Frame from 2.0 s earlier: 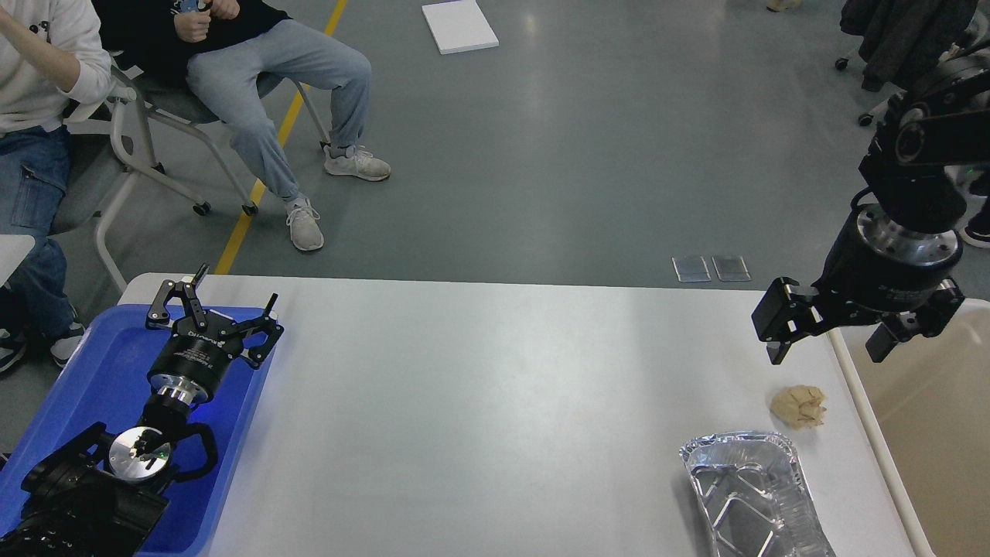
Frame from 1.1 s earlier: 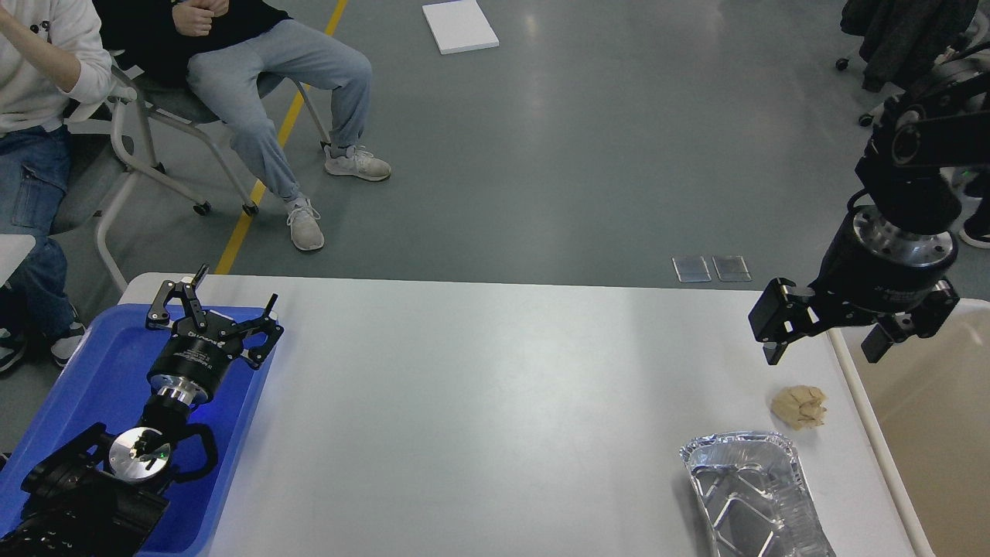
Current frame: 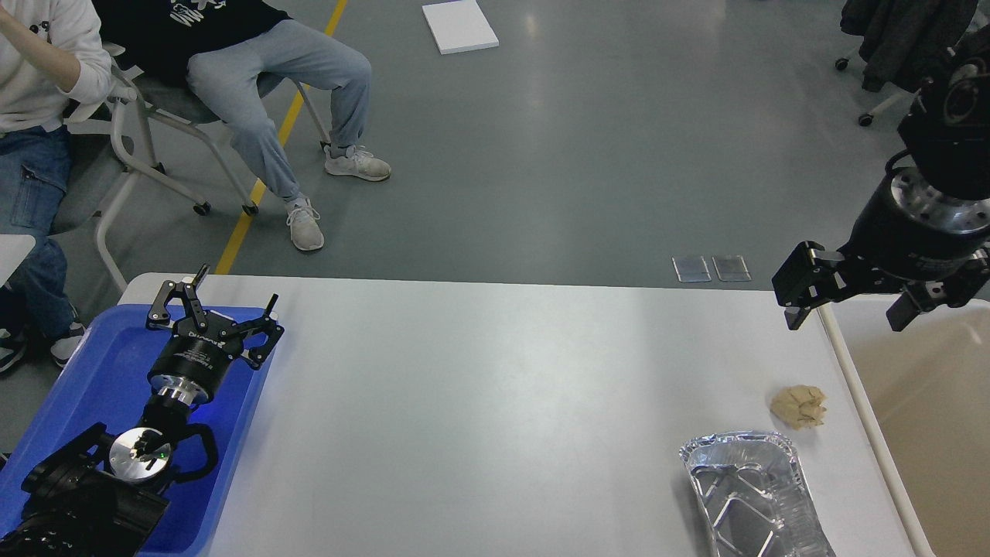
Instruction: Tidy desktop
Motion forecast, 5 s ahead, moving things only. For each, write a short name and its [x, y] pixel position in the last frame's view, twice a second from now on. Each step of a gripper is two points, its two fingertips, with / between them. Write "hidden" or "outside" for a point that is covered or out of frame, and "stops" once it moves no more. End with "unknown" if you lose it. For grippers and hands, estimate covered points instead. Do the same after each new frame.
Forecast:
robot's right gripper: [774, 307]/[864, 311] [787, 314]/[878, 319] [793, 324]/[884, 333] [837, 331]/[934, 343] [876, 386]/[973, 400] [848, 452]/[930, 470] [842, 452]/[917, 485] [825, 465]/[900, 485] [790, 476]/[861, 484] [761, 473]/[828, 497] [783, 474]/[851, 497]

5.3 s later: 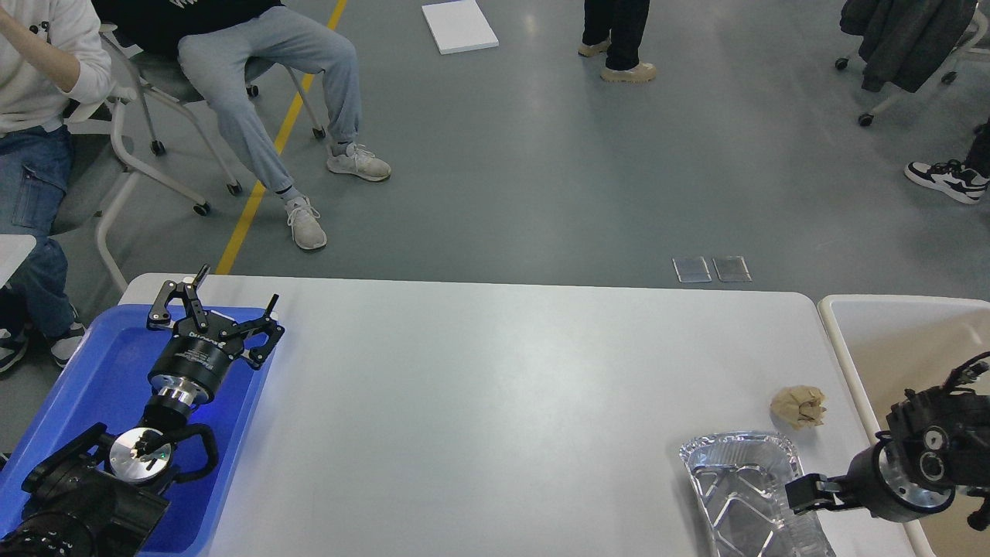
aluminum foil tray: [760, 511] [760, 511] [760, 509] [774, 504] [785, 497] [805, 477] [833, 415] [859, 330] [863, 296] [881, 286] [940, 295]
robot's right gripper: [785, 493]/[853, 498] [749, 508]/[812, 504] [774, 512]/[797, 510] [794, 513]/[794, 513] [804, 501]/[804, 501] [821, 470]/[821, 470] [844, 415]/[844, 415] [877, 314]/[877, 314] [895, 273]/[895, 273] [903, 270]/[903, 270] [958, 299]/[958, 299]

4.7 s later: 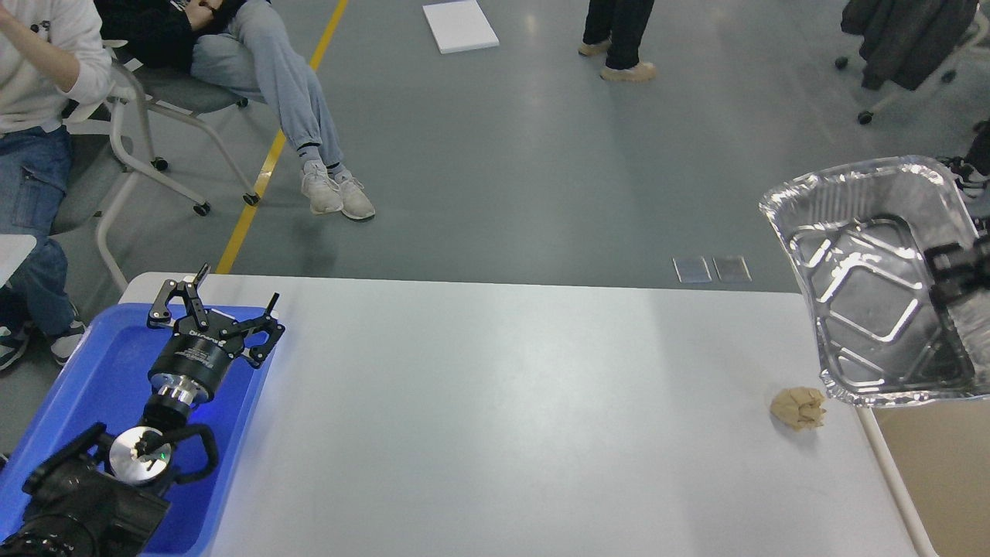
aluminum foil tray: [894, 283] [975, 307] [988, 350] [988, 391] [988, 401] [988, 410] [988, 418] hidden hidden hidden hidden
robot's right gripper: [920, 280]/[920, 280] [985, 311]/[985, 311] outside outside outside outside outside outside outside outside [914, 302]/[981, 351]

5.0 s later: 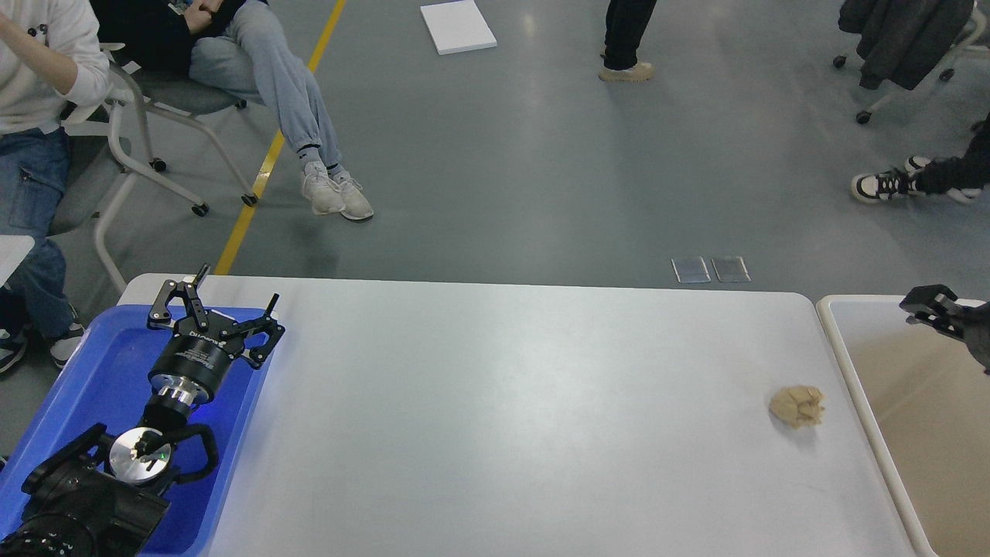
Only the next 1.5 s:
robot's right gripper: [925, 304]/outside [789, 280]/[868, 296] [771, 312]/[861, 313] [710, 326]/[798, 339]

